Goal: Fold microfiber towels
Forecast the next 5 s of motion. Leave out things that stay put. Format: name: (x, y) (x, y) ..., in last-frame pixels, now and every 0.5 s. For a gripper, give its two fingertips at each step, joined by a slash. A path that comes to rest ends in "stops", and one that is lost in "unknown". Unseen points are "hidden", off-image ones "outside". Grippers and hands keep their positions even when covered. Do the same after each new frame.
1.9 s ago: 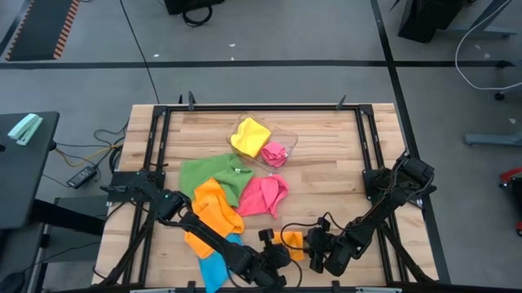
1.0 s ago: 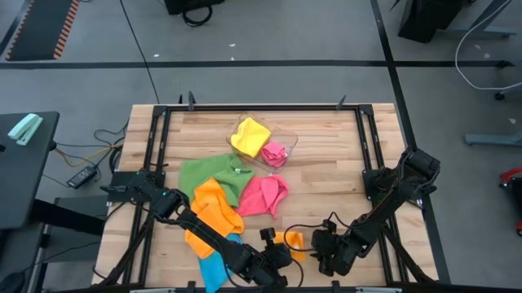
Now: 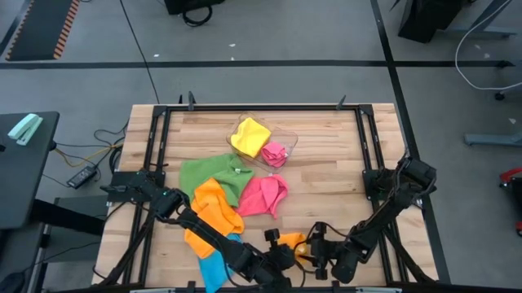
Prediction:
robot's left gripper: (295, 250)/(295, 252) (299, 251)/(299, 253) (297, 254)/(298, 256) (297, 254)/(298, 258) (296, 254)/(297, 263) (294, 259)/(295, 273) (286, 248)/(288, 257) (286, 249)/(289, 261) stops

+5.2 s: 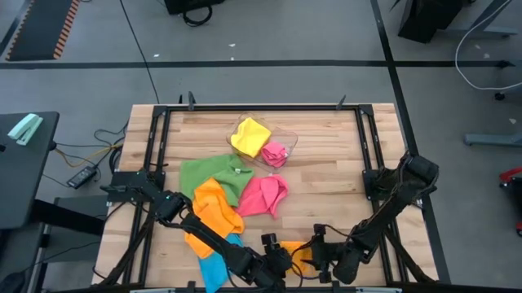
small folded orange towel: (295, 257) (294, 257) (294, 253) (294, 232) (305, 219) (308, 219) (306, 219) (305, 216) (305, 211) (304, 201) (298, 173)
robot's left gripper: (287, 252)/(289, 264) (287, 252)/(289, 264) (295, 266)/(295, 278) (290, 242)/(290, 253) (299, 227)/(299, 236) (306, 217)/(305, 232) (304, 220)/(301, 235) (302, 217)/(301, 224) (299, 218)/(299, 219) (299, 205)/(299, 207) (296, 177)/(296, 178)
robot's right gripper: (300, 259)/(299, 247) (302, 269)/(301, 257) (300, 265)/(299, 253) (298, 243)/(300, 232) (311, 230)/(313, 219) (319, 222)/(321, 211) (316, 227)/(317, 215) (321, 235)/(319, 223) (320, 233)/(319, 221) (321, 225)/(321, 213) (322, 223)/(323, 211)

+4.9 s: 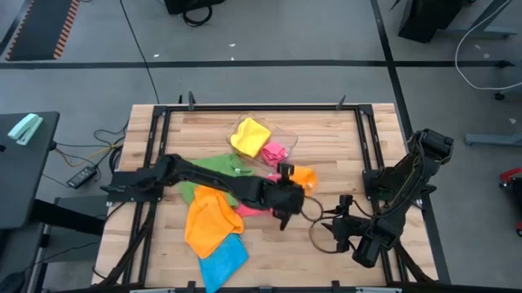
small folded orange towel: (302, 180) (282, 145) (263, 126) (253, 132) (250, 136) (248, 140) stops
robot's left gripper: (296, 185)/(296, 186) (281, 148)/(281, 149) (263, 122)/(263, 123) (255, 134)/(255, 135) (247, 141)/(246, 143) (245, 137)/(243, 150) (250, 125)/(250, 135) (244, 135)/(243, 146) (250, 128)/(250, 139) (276, 171)/(276, 180) (280, 205)/(281, 214)

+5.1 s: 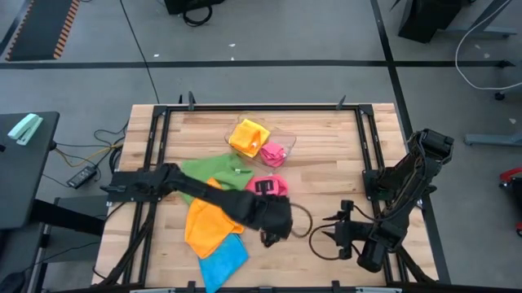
robot's left gripper: (277, 205)/(278, 213) (261, 196)/(260, 198) (251, 181)/(250, 182) (254, 181)/(254, 182) (253, 198)/(253, 199) (256, 202)/(256, 203) stops
robot's right gripper: (322, 231)/(323, 219) (317, 214)/(318, 206) (309, 186)/(309, 181) (299, 176)/(300, 172) (293, 190)/(294, 186) (292, 209)/(290, 203) (279, 218)/(277, 208) (272, 219)/(269, 208) (275, 215)/(273, 207) (276, 210)/(275, 209) (284, 213)/(283, 211)

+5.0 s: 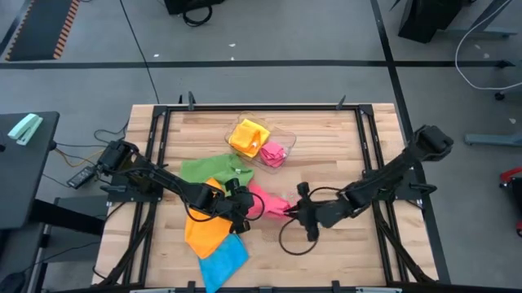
large pink towel: (265, 203) (283, 202) (300, 202) (308, 216) (301, 173) (303, 160) (303, 177) (304, 207) (303, 215) stops
robot's left gripper: (253, 204)/(253, 205) (254, 203)/(255, 204) (259, 204)/(259, 206) (265, 211)/(266, 213) stops
robot's right gripper: (284, 213)/(283, 211) (298, 199)/(297, 196) (318, 185)/(317, 182) (323, 203)/(321, 200) (311, 139)/(312, 137) (302, 170)/(303, 168) (305, 205)/(305, 203) (318, 247)/(315, 242) (313, 219)/(311, 207) (321, 201)/(320, 191) (321, 198)/(321, 188)

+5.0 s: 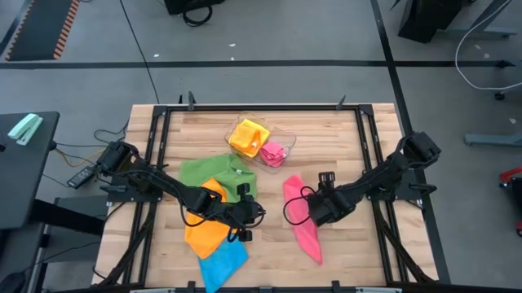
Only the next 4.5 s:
large pink towel: (303, 215) (303, 215) (303, 215) (303, 215) (303, 215) (303, 215) (307, 226) (311, 241) stops
robot's left gripper: (265, 211)/(266, 213) (265, 211)/(266, 213) (265, 211)/(266, 213) (265, 211)/(266, 213) (265, 211)/(266, 213) (265, 211)/(266, 213) (275, 212)/(275, 214) (284, 208)/(284, 216) (289, 213)/(289, 224) (290, 214)/(289, 224)
robot's right gripper: (321, 198)/(321, 188) (316, 199)/(316, 189) (314, 203)/(313, 196) (313, 211)/(311, 202) (311, 208)/(311, 199) (311, 203)/(311, 202) (314, 234)/(314, 234) (317, 251)/(317, 250) (310, 239)/(309, 238) (306, 233)/(305, 232)

